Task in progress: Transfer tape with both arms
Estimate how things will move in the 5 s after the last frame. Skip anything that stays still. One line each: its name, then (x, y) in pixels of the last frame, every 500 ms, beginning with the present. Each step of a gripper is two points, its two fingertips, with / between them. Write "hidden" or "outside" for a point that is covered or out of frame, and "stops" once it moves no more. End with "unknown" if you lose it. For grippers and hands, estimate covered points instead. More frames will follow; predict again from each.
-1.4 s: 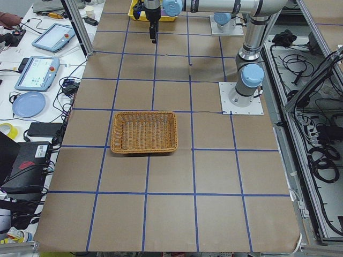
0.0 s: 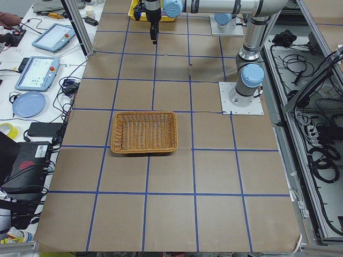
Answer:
yellow tape roll: hidden hidden hidden (151, 46) (154, 52) stops
right gripper: (155, 44)/(154, 42) (155, 44)/(154, 42) (155, 44)/(154, 42) (155, 44)/(154, 42) (154, 44)/(154, 42) (155, 45)/(155, 43) (152, 45)/(152, 42) (151, 46)/(150, 44) (151, 50)/(150, 47) (155, 57)/(154, 53) (155, 59)/(154, 55)

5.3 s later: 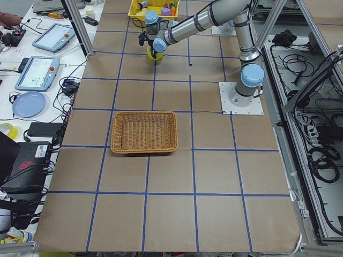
yellow tape roll: (155, 52) (149, 56) (144, 67) (147, 90) (152, 116) (149, 123) (147, 125) (147, 127) stops
right gripper: (154, 58)/(154, 55) (147, 62)/(147, 59) (141, 74)/(141, 71) (144, 98)/(145, 94) (149, 124)/(150, 121) (145, 131)/(146, 128) (141, 127)/(142, 123) (137, 121)/(138, 116) (133, 115)/(134, 110) (139, 93)/(140, 89) (148, 69)/(148, 66)

